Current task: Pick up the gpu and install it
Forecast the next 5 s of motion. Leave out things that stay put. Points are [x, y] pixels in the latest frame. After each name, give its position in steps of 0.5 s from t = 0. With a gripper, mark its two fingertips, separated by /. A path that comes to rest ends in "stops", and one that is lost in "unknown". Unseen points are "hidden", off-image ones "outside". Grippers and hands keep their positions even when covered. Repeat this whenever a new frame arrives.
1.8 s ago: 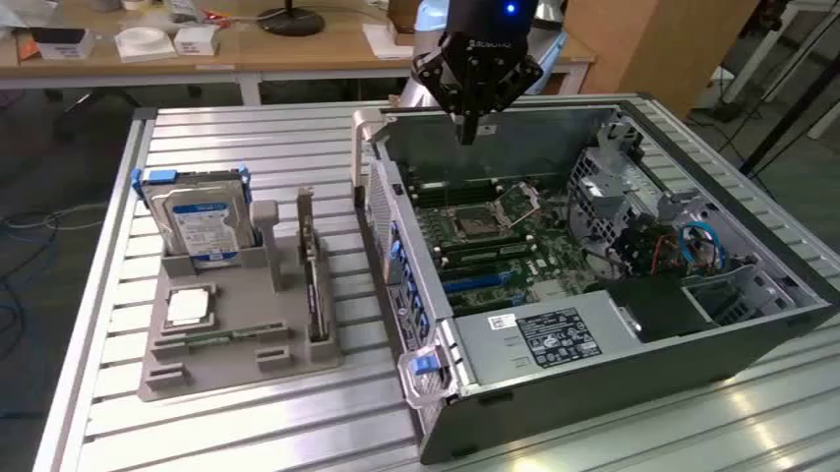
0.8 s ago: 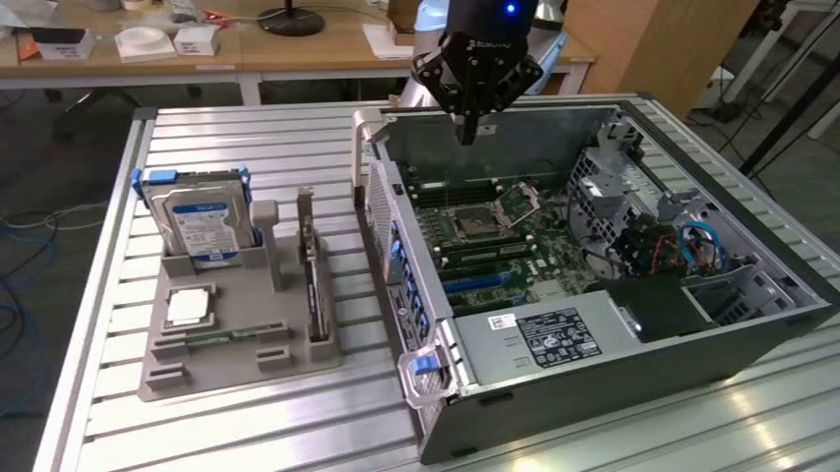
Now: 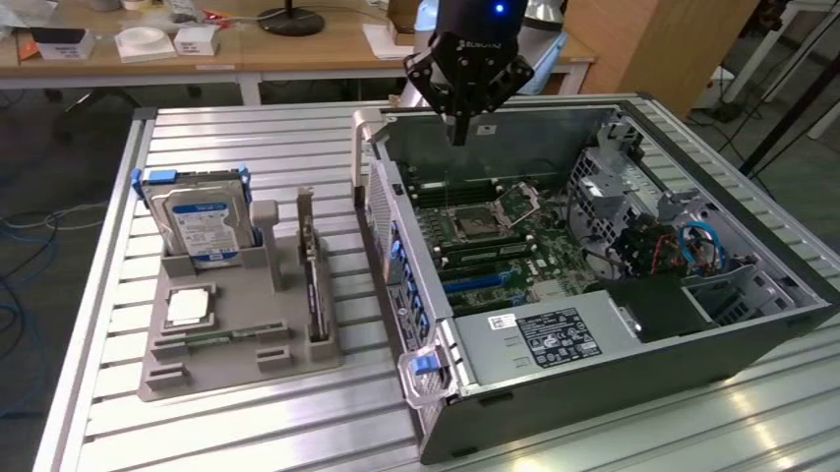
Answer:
gripper: [456, 142]/[455, 142] [438, 144]/[438, 144] [429, 144]/[429, 144] [419, 145]/[418, 145] [410, 146]/[409, 146] [401, 147]/[401, 147] [393, 148]/[392, 148] [383, 149]/[382, 149] [371, 150]/[370, 150] [358, 151]/[357, 151] [343, 154]/[342, 154]

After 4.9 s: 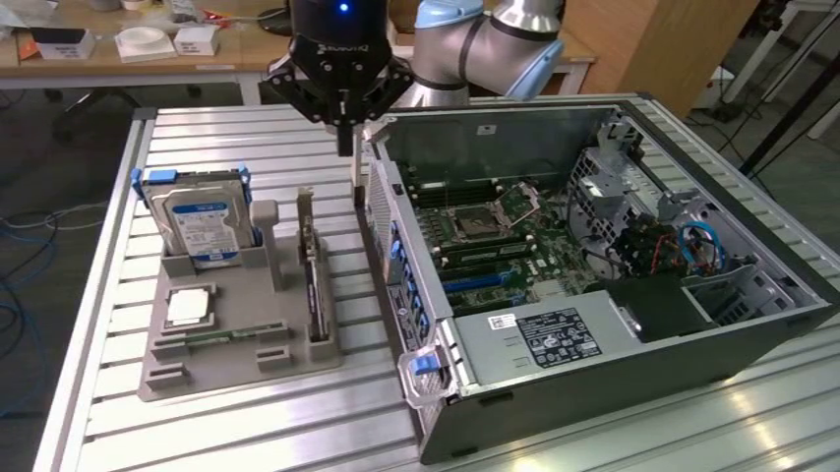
gripper: [346, 153]/[345, 153] [334, 158]/[333, 158] [317, 162]/[316, 162] [303, 166]/[302, 166] [295, 167]/[294, 168] [292, 168]/[291, 168] [291, 168]/[291, 168] [291, 168]/[291, 168] [295, 168]/[287, 168] [305, 167]/[277, 169] [308, 167]/[274, 169]

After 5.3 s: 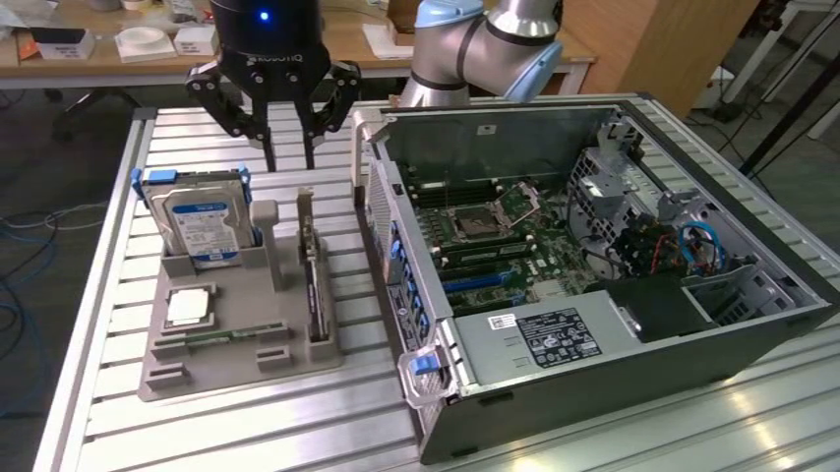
gripper: [308, 167]/[274, 169] [309, 167]/[273, 168] [312, 168]/[270, 170] [312, 172]/[271, 174] [313, 178]/[272, 180] [315, 186]/[273, 189] [316, 195]/[274, 198] [317, 203]/[275, 207] [318, 212]/[276, 215] [319, 219]/[277, 223] [319, 224]/[278, 227]

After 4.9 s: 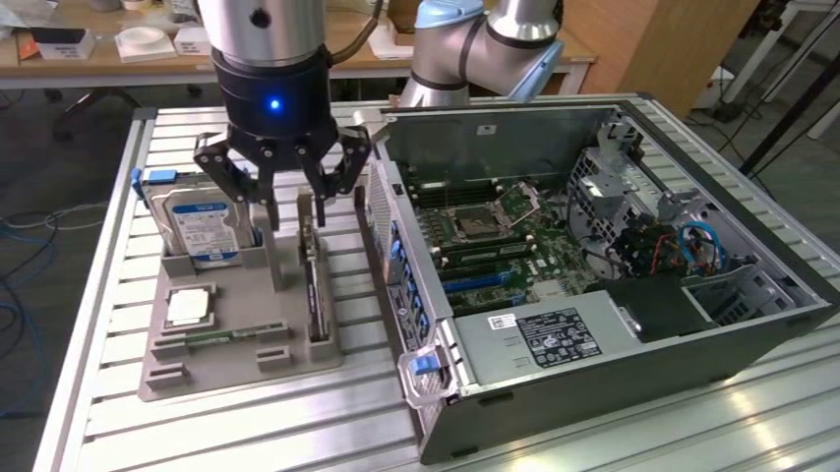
gripper: [319, 223]/[278, 227] [319, 224]/[278, 228] [319, 226]/[278, 230] [320, 232]/[280, 236] [320, 238]/[281, 242] [321, 244]/[282, 248] [322, 250]/[283, 254] [322, 253]/[284, 257] [323, 253]/[284, 257] [323, 258]/[285, 262] [325, 263]/[288, 267]

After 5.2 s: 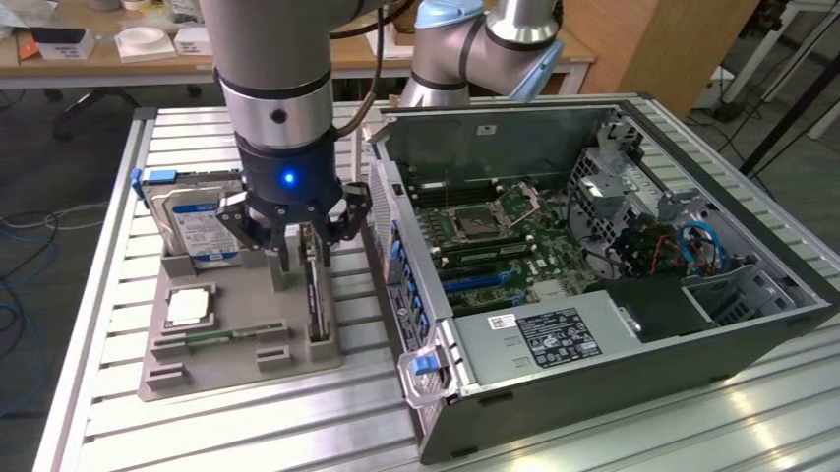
gripper: [325, 264]/[288, 268] [326, 267]/[289, 271] [326, 271]/[290, 275] [326, 275]/[291, 279] [328, 280]/[293, 284] [329, 281]/[294, 286] [329, 285]/[294, 289] [330, 289]/[295, 293] [330, 288]/[296, 293] [329, 289]/[296, 293] [324, 290]/[303, 293]

